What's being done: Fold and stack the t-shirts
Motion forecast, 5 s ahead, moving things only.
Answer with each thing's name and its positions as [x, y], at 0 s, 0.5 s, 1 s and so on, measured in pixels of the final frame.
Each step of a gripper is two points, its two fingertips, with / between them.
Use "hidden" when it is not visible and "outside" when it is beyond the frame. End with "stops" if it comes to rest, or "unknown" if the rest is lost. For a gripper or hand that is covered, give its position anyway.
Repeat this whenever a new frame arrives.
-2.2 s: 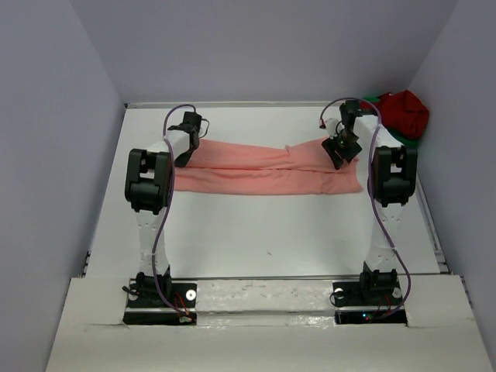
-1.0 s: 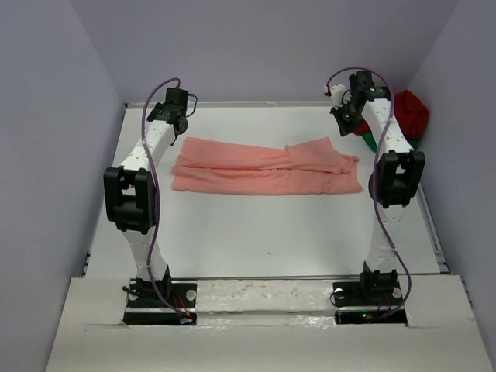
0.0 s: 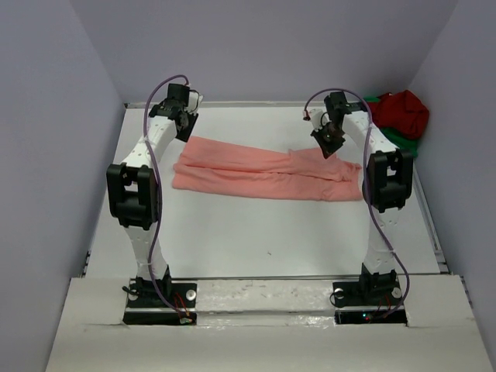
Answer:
pink t-shirt: [268, 172] [268, 172] [268, 172] [268, 172] [267, 171] [260, 168] [249, 172] stops
robot's left gripper: [174, 134]/[183, 138] [184, 147]/[193, 151] [197, 145]/[204, 149] [200, 149]/[206, 153] [198, 151]/[205, 155] [188, 161]/[193, 164] [184, 188]/[184, 188] [188, 184]/[188, 184] [180, 152]/[193, 159] [154, 160]/[177, 168] [143, 165]/[167, 171]
robot's right gripper: [324, 158]/[324, 158] [334, 163]/[334, 163] [342, 184]/[342, 184] [342, 188]/[342, 188] [338, 188]/[338, 188] [331, 171]/[331, 171] [320, 153]/[320, 153] [314, 145]/[315, 144] [318, 116]/[328, 107] [297, 131]/[297, 131] [278, 126]/[282, 122]

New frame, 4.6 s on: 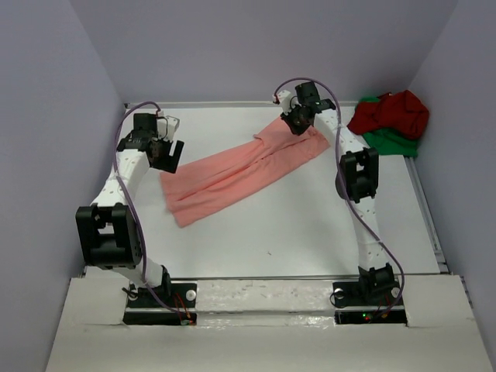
robot's left gripper: [150, 161]/[173, 168] [143, 165]/[167, 171] [143, 166]/[167, 172] [143, 167]/[167, 173] [144, 168]/[167, 174] [145, 171]/[168, 177] [147, 173]/[169, 178] [148, 173]/[170, 179] [150, 173]/[171, 178] [150, 169]/[172, 175] [150, 167]/[172, 173]
robot's right gripper: [292, 132]/[293, 130] [276, 125]/[280, 121] [269, 129]/[274, 121] [268, 129]/[275, 118] [268, 130]/[277, 117] [267, 131]/[277, 119] [269, 133]/[279, 123] [277, 130]/[277, 130] [279, 128]/[279, 128] [284, 122]/[284, 122] [290, 139]/[290, 139]

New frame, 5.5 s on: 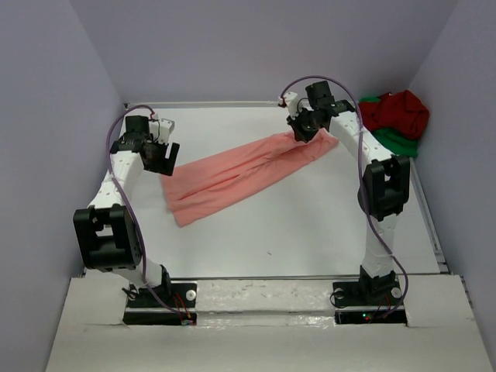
robot's right gripper: [296, 139]/[296, 139] [300, 151]/[300, 151] [296, 141]/[296, 141] [292, 143]/[292, 143] [291, 144]/[291, 143] [288, 136]/[292, 132] [273, 132]/[273, 132] [275, 148]/[275, 148] [282, 160]/[282, 160] [290, 158]/[290, 158] [279, 146]/[279, 145]

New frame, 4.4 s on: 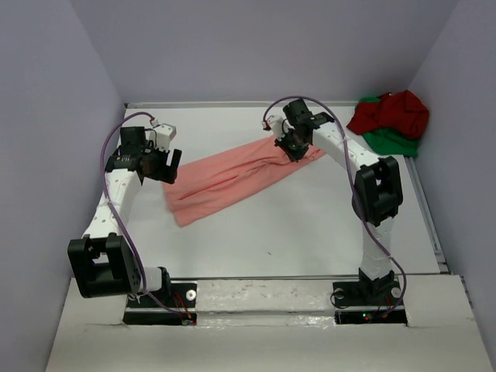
robot's right gripper: [290, 161]/[290, 161] [279, 145]/[279, 145] [284, 156]/[286, 155] [285, 155]/[287, 151] [285, 149]/[288, 144] [285, 150]/[288, 145] [286, 154]/[290, 148] [286, 155]/[290, 150] [288, 152]/[288, 152] [283, 148]/[283, 148] [278, 147]/[278, 147]

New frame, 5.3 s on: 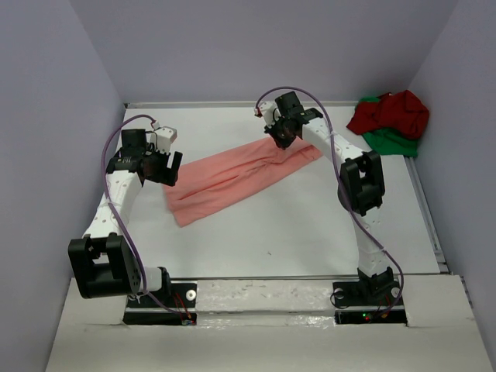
robot's right gripper: [277, 146]/[277, 146] [277, 137]/[277, 137] [276, 139]/[276, 139] [278, 149]/[280, 147] [283, 145]/[291, 139] [287, 142]/[293, 136] [294, 144]/[300, 140] [296, 139]/[302, 134] [296, 142]/[302, 137] stops

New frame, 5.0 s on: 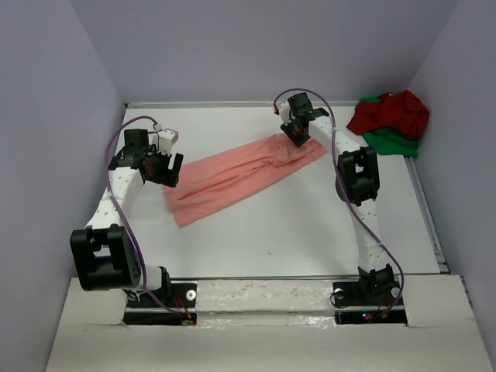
robot's right gripper: [297, 144]/[302, 141] [295, 147]/[302, 141] [295, 147]/[301, 142] [294, 150]/[300, 144] [297, 149]/[297, 149] [298, 149]/[298, 149] [304, 137]/[304, 137] [310, 135]/[310, 135] [312, 137]/[312, 137] [307, 144]/[314, 138] [302, 137]/[310, 130]

